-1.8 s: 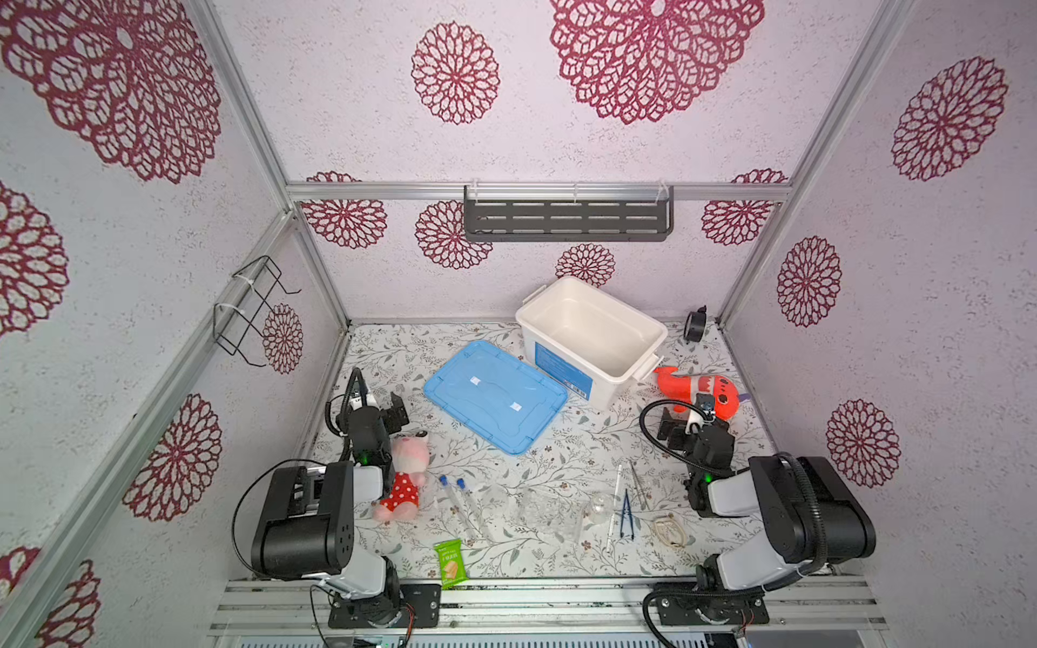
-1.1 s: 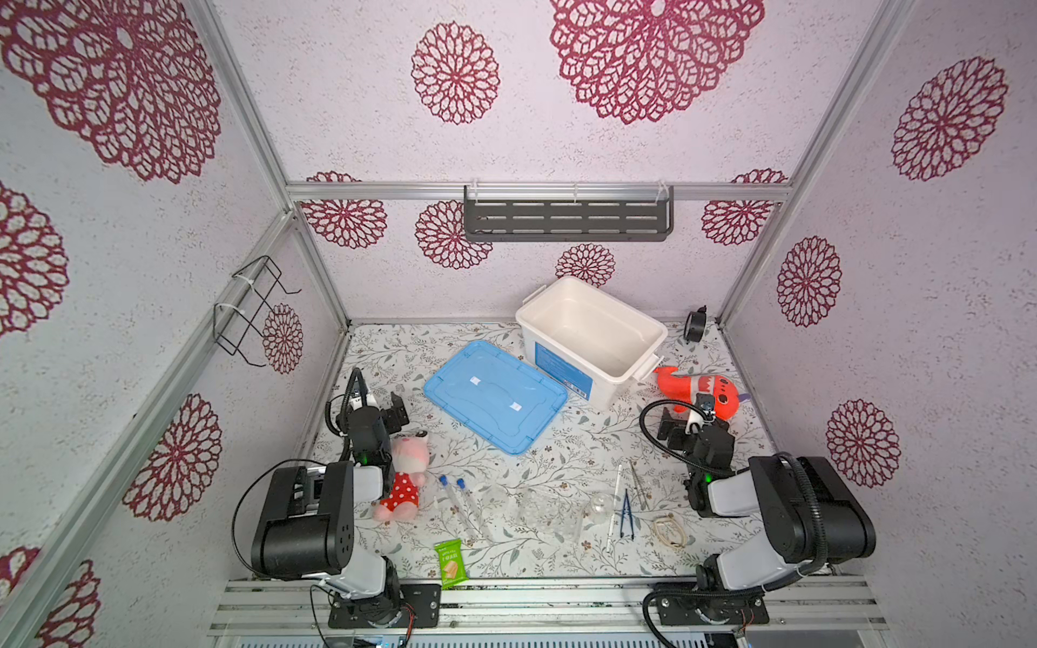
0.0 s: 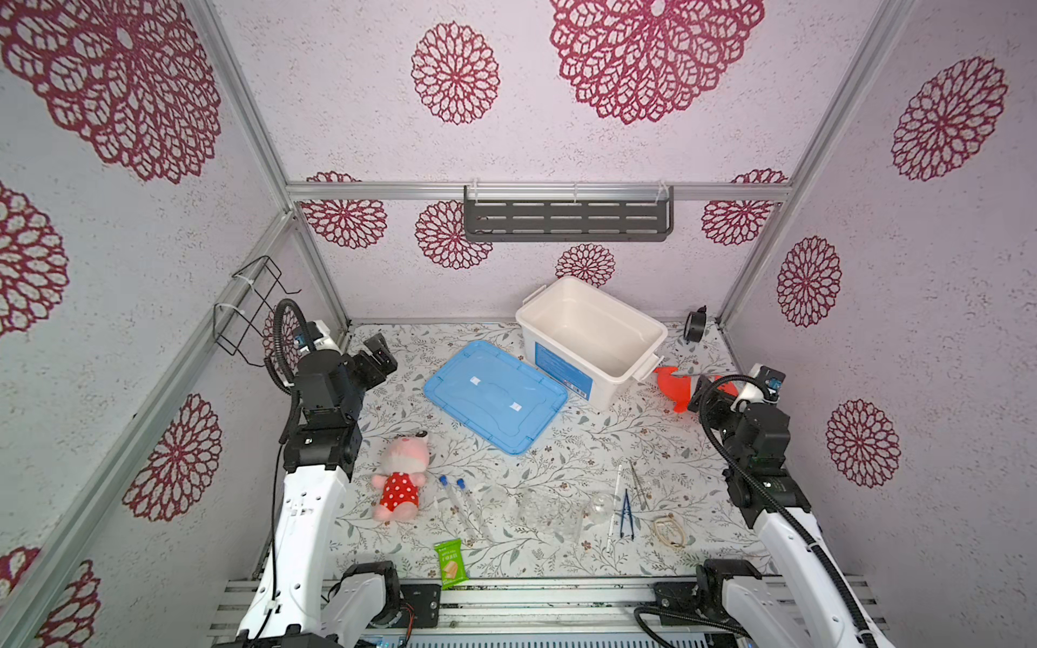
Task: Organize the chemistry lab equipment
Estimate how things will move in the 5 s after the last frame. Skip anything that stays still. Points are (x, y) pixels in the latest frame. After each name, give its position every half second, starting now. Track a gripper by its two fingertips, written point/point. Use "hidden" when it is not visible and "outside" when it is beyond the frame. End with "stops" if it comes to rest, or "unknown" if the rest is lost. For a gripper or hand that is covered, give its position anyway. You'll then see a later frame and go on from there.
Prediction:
robot's left gripper: (341, 360)/(380, 337) (436, 390)/(474, 377) (442, 421)/(473, 413) (441, 423)/(462, 415) (444, 419)/(452, 416) (427, 408)/(431, 407) (421, 392)/(427, 389) (413, 374)/(426, 367) (419, 385)/(439, 375) (422, 406)/(447, 393) (421, 416)/(448, 402)
robot's right gripper: (701, 379)/(744, 395) (635, 377)/(672, 371) (604, 389)/(633, 378) (599, 393)/(626, 383) (596, 394)/(623, 383) (587, 389)/(612, 379) (570, 381)/(593, 372) (575, 375)/(602, 364) (576, 381)/(603, 371) (557, 387)/(582, 381) (527, 404)/(550, 398)

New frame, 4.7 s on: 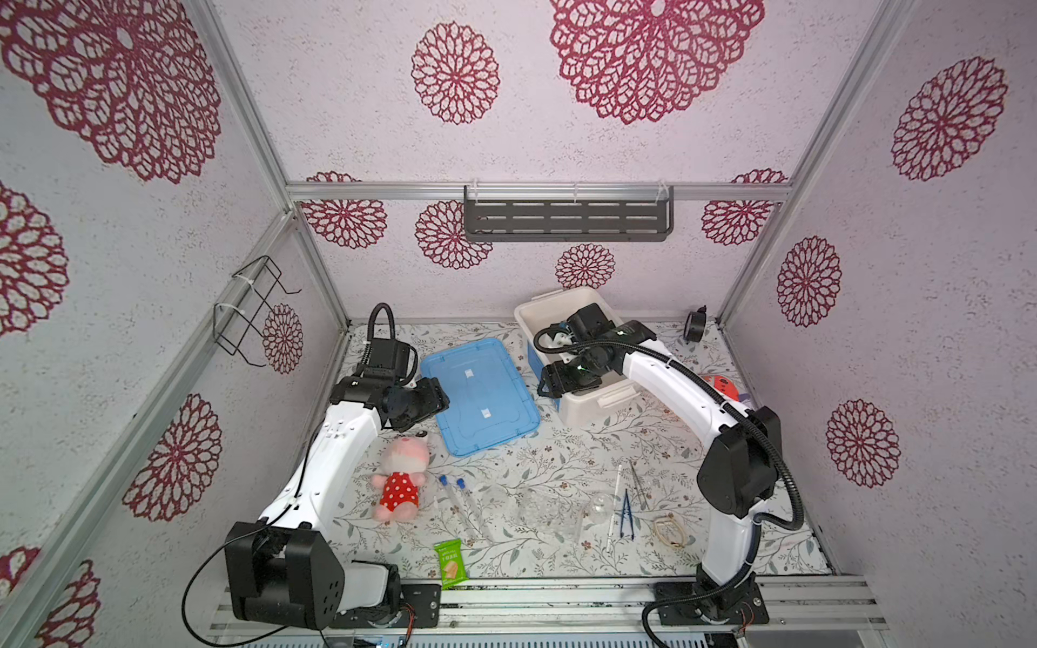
blue-capped test tube: (473, 509) (473, 509) (473, 509) (473, 509) (473, 509) (473, 509) (473, 509) (473, 509) (474, 508) (478, 502) (505, 504)
robot's left gripper: (423, 415)/(449, 401) (417, 417)/(445, 403) (392, 421)/(425, 406) (391, 430)/(423, 414) (383, 437)/(415, 421) (356, 445)/(385, 423) (366, 458)/(392, 435) (370, 458)/(395, 436) (373, 457)/(399, 435) (395, 452)/(417, 431) (406, 448)/(425, 427)
robot's right gripper: (539, 393)/(563, 388) (533, 399)/(557, 392) (522, 440)/(545, 425) (523, 479)/(544, 462) (515, 488)/(533, 471) (459, 482)/(477, 466) (457, 491)/(473, 479) (458, 485)/(466, 479) (462, 484)/(469, 480) (462, 469)/(469, 464) (477, 471)/(483, 466)

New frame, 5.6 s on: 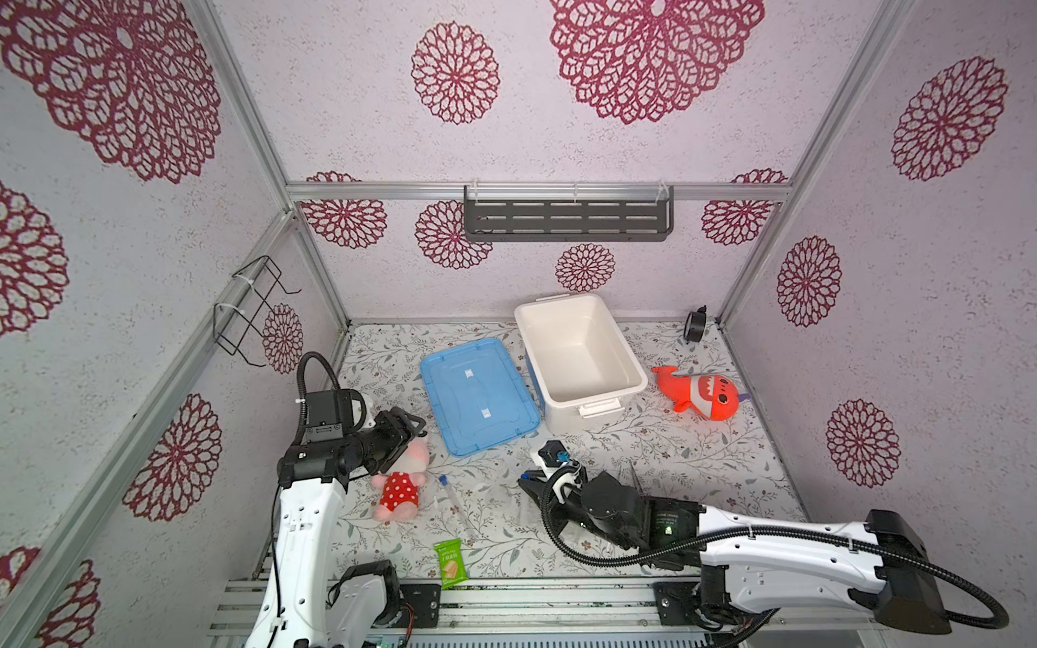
robot's right gripper: (519, 482)/(526, 475) (537, 462)/(544, 456) (535, 462)/(542, 456) (531, 465)/(538, 459) (536, 478)/(544, 470) (526, 478)/(535, 469) (522, 480)/(536, 466) (523, 455)/(543, 438) (545, 481)/(554, 471) (542, 478)/(546, 474) (548, 477)/(554, 470)

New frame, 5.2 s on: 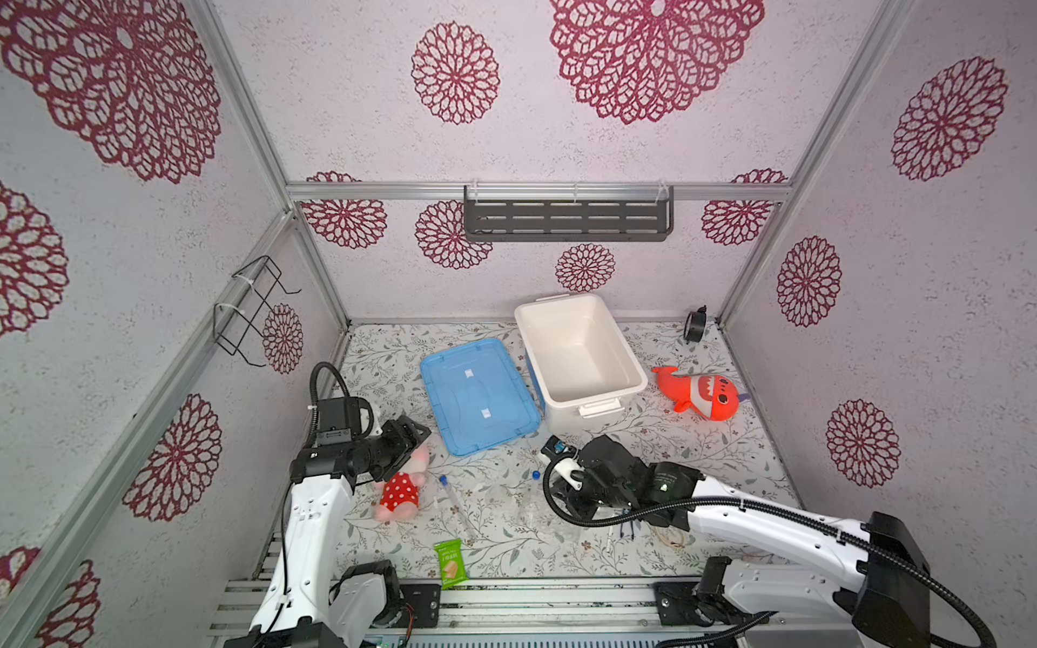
robot's right gripper: (551, 492)/(555, 486) (542, 476)/(545, 472) (536, 491)/(539, 485) (532, 478)/(536, 472) (535, 468)/(548, 451) (523, 462)/(537, 450) (525, 463)/(535, 454) (515, 445)/(529, 432) (525, 451)/(544, 439) (525, 461)/(541, 454) (522, 465)/(540, 458)

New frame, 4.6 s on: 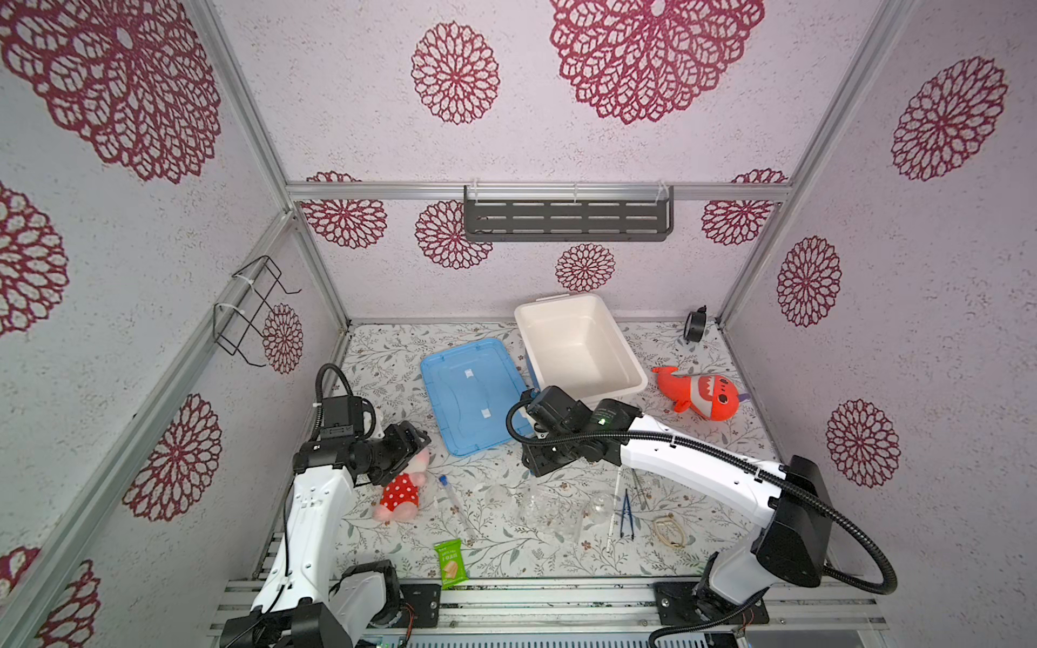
robot's left gripper: (408, 462)/(430, 440) (410, 462)/(431, 439) (410, 460)/(431, 438) (410, 460)/(431, 438) (410, 460)/(431, 437) (412, 460)/(433, 437) (412, 460)/(432, 437) (370, 460)/(397, 437) (341, 474)/(366, 446) (350, 474)/(373, 446) (356, 468)/(379, 441)
robot's right gripper: (524, 462)/(541, 454) (522, 466)/(540, 458) (530, 467)/(545, 460) (526, 467)/(543, 458) (531, 463)/(545, 456) (530, 459)/(548, 450) (523, 462)/(542, 451) (463, 465)/(481, 451) (440, 484)/(458, 470) (443, 490)/(459, 477) (447, 481)/(456, 473)

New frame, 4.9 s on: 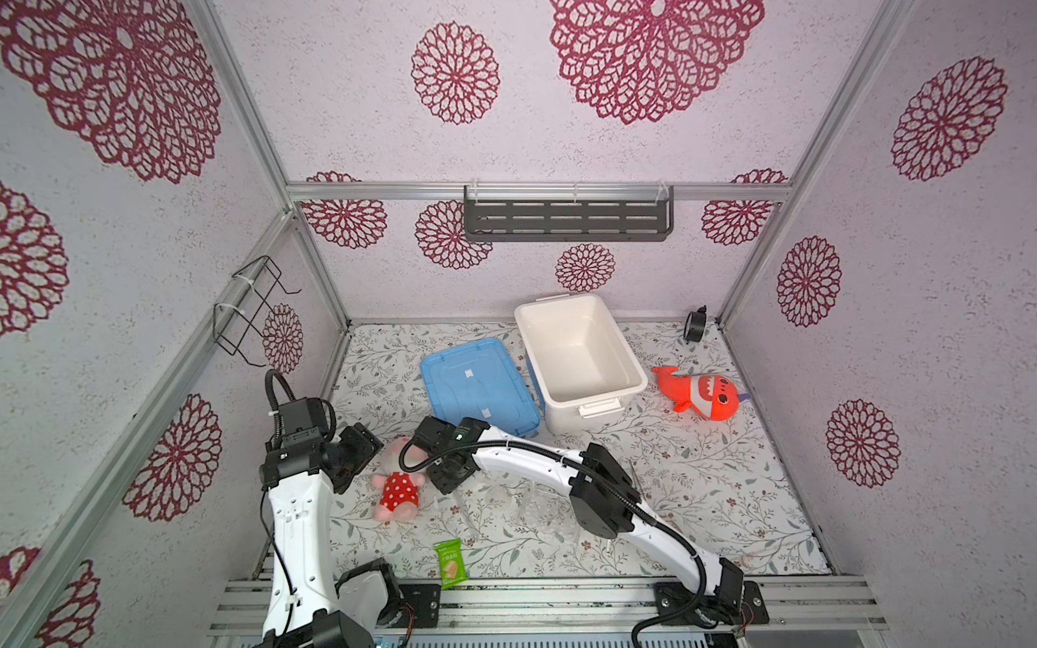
blue-capped test tube: (457, 507) (458, 507) (471, 498) (498, 492) (543, 491) (572, 484) (571, 479) (564, 481) (557, 480) stops
robot's left gripper: (355, 469)/(378, 442) (358, 467)/(380, 440) (371, 463)/(392, 436) (402, 452)/(418, 425) (408, 451)/(422, 422) (408, 446)/(423, 417) (409, 447)/(424, 418) (407, 451)/(424, 422) stops
robot's right gripper: (444, 481)/(454, 473) (450, 480)/(457, 474) (449, 475)/(455, 470) (466, 469)/(471, 463) (523, 485)/(526, 479) (551, 469)/(556, 464) (556, 460)/(562, 456) (553, 459)/(558, 455) (546, 456)/(552, 452) stops

